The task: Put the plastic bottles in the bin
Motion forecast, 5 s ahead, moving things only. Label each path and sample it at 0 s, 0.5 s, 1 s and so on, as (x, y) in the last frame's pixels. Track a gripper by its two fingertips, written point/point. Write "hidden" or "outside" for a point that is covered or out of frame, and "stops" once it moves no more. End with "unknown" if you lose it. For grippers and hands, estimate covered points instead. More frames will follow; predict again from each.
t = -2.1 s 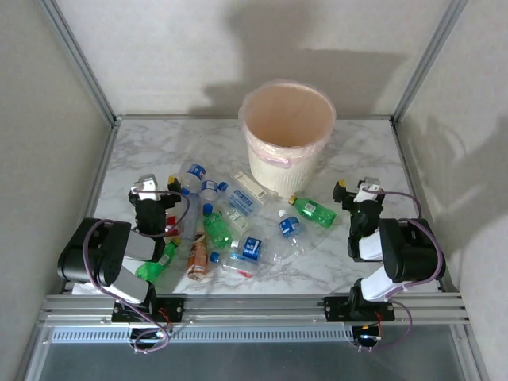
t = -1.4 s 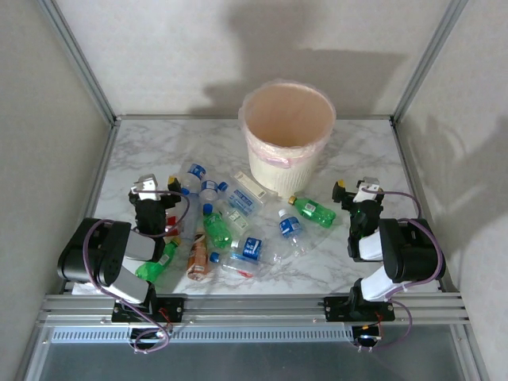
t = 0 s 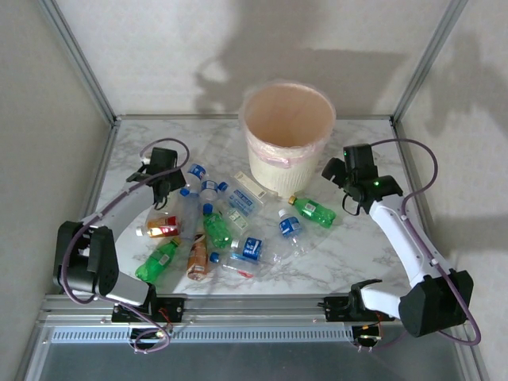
clear bottle with white cap: (164, 205) (164, 205) (164, 205) (163, 204) (179, 164) (227, 95) (278, 115) (286, 145) hidden hidden hidden
left gripper: (149, 181)/(181, 184) (153, 199)/(182, 199) (149, 205)/(178, 200) (150, 201)/(175, 198) (168, 161)/(191, 158) (214, 100)/(238, 95) (263, 110)/(288, 105) (246, 108)/(280, 104) (183, 109)/(218, 105) (175, 142)/(209, 140) (176, 152)/(210, 152)
right gripper: (325, 171)/(356, 175) (312, 174)/(343, 174) (311, 172)/(342, 173) (312, 172)/(343, 172) (315, 170)/(346, 171) (318, 169)/(350, 170) (322, 177)/(354, 178) (315, 195)/(347, 194) (287, 226)/(315, 219) (282, 235)/(309, 227) (281, 237)/(305, 229)

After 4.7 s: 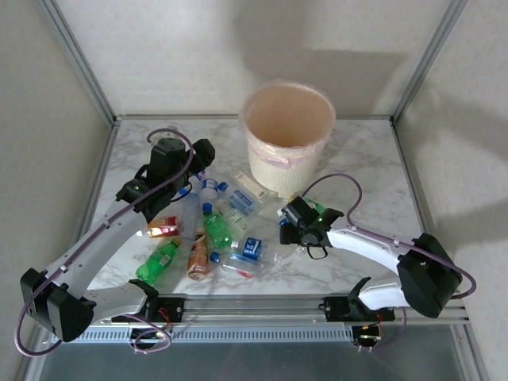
blue-label bottle with white cap: (291, 232) (290, 231) (285, 222) (266, 179) (277, 130) (287, 119) (283, 146) hidden hidden hidden hidden
left gripper: (176, 149)/(210, 148) (176, 155)/(210, 154) (176, 154)/(209, 154) (171, 152)/(204, 152) (169, 153)/(202, 154) stops
right gripper: (282, 237)/(308, 229) (281, 237)/(303, 230) (275, 231)/(297, 225) (255, 192)/(280, 187) (265, 143)/(290, 140) (274, 114)/(303, 111) (275, 128)/(309, 125) (286, 163)/(318, 158) (296, 199)/(326, 192) (302, 206)/(330, 199) (297, 213)/(324, 205)

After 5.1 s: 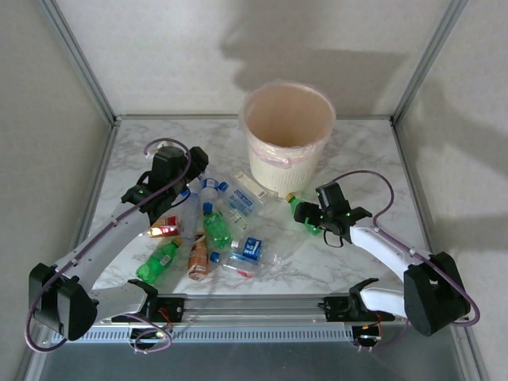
green bottle with yellow cap: (305, 214) (299, 215) (298, 214) (294, 215) (291, 210) (290, 175) (290, 140) (289, 112) hidden hidden hidden
left gripper: (171, 156)/(203, 157) (170, 157)/(202, 158) (170, 157)/(202, 158) (170, 158)/(202, 159) (170, 158)/(203, 159) (172, 158)/(204, 159) (173, 158)/(206, 159) (177, 157)/(209, 159) (188, 152)/(218, 158) (198, 148)/(227, 156) (205, 157)/(233, 166)
right gripper: (296, 215)/(322, 206) (289, 217)/(315, 208) (285, 221)/(310, 215) (284, 226)/(305, 222) (283, 220)/(304, 215) (280, 184)/(302, 181) (278, 148)/(301, 146) (279, 127)/(303, 125) (293, 161)/(321, 159) (306, 194)/(338, 194) (303, 202)/(333, 198)

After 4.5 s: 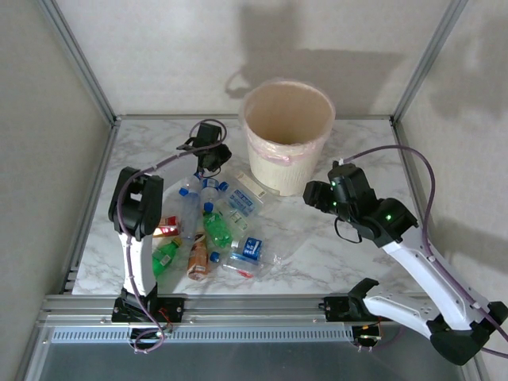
clear bottle with cream label: (252, 187) (259, 192) (266, 197) (271, 200) (271, 200) (270, 200) (267, 199) (265, 199) (262, 197) (253, 185) (247, 154)
blue-label bottle with blue cap: (240, 201) (244, 204) (247, 206) (249, 208) (249, 208) (249, 208) (249, 209) (246, 207) stops
left gripper: (198, 148)/(227, 156) (205, 157)/(233, 166) (212, 167)/(239, 175) (206, 170)/(233, 177) (181, 161)/(211, 166) (163, 157)/(194, 161) (154, 161)/(185, 166) (148, 163)/(179, 169) (147, 165)/(178, 171) (144, 170)/(175, 176) (139, 177)/(170, 184)
right gripper: (306, 194)/(338, 194) (303, 202)/(333, 198) (299, 210)/(328, 202) (293, 215)/(319, 204) (282, 215)/(305, 200) (274, 217)/(295, 200) (270, 220)/(290, 202) (265, 220)/(284, 204) (264, 220)/(282, 206) (257, 214)/(276, 200) (250, 189)/(271, 175)

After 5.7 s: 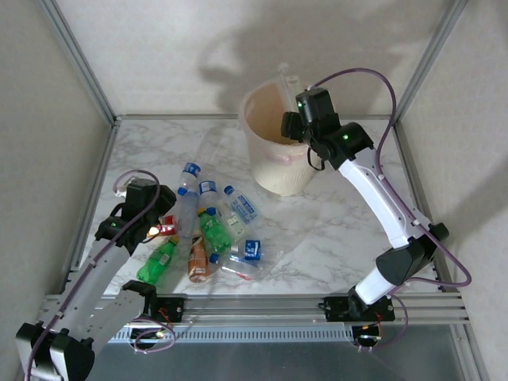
clear bottle with cream label: (292, 97) (292, 137) hidden hidden hidden hidden (291, 139) (291, 139) (291, 139) (290, 141) (289, 143)
bottle with red and gold label: (157, 226) (157, 226) (157, 226) hidden (157, 226) (157, 225) (157, 221) (158, 203) (197, 140) (250, 118) (278, 121)
left gripper: (142, 188)/(173, 198) (146, 195)/(177, 206) (153, 208)/(182, 221) (155, 208)/(178, 226) (154, 198)/(163, 223) (159, 205)/(153, 236) (161, 209)/(153, 233) (161, 190)/(153, 214) (200, 126)/(189, 150) (253, 94)/(237, 120) (261, 96)/(241, 123)
right gripper: (285, 126)/(308, 119) (275, 135)/(307, 129) (258, 159)/(289, 149) (258, 170)/(288, 159) (254, 175)/(283, 162) (246, 184)/(272, 168) (243, 187)/(269, 170) (247, 184)/(273, 168) (266, 195)/(293, 181) (279, 207)/(308, 194) (275, 210)/(304, 197)

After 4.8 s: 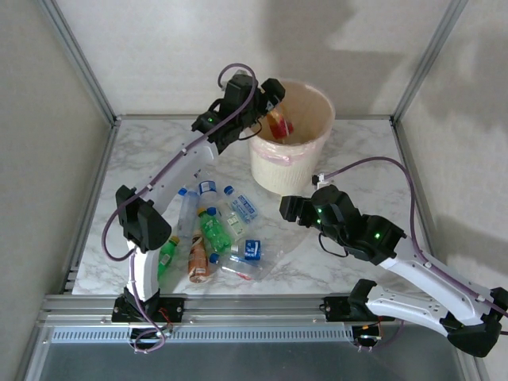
green bottle with yellow cap: (157, 261) (157, 261) (157, 261) (157, 261) (157, 261) (166, 257) (168, 256) (171, 256) (175, 244) (188, 181) (219, 124)
left gripper: (280, 87)/(260, 116) (231, 108)/(212, 134) (189, 167)/(192, 193) (171, 210)/(186, 235) (168, 221)/(187, 242) (153, 248)/(180, 235) (149, 257)/(178, 236) (154, 257)/(180, 240) (162, 244)/(184, 232) (173, 181)/(196, 167) (204, 123)/(226, 108)
right gripper: (283, 210)/(312, 197) (264, 212)/(292, 197) (261, 205)/(289, 190) (265, 196)/(292, 182) (270, 191)/(297, 178) (272, 189)/(300, 177) (271, 189)/(299, 177) (271, 188)/(298, 176) (271, 185)/(299, 174) (272, 180)/(301, 168) (280, 178)/(309, 168)

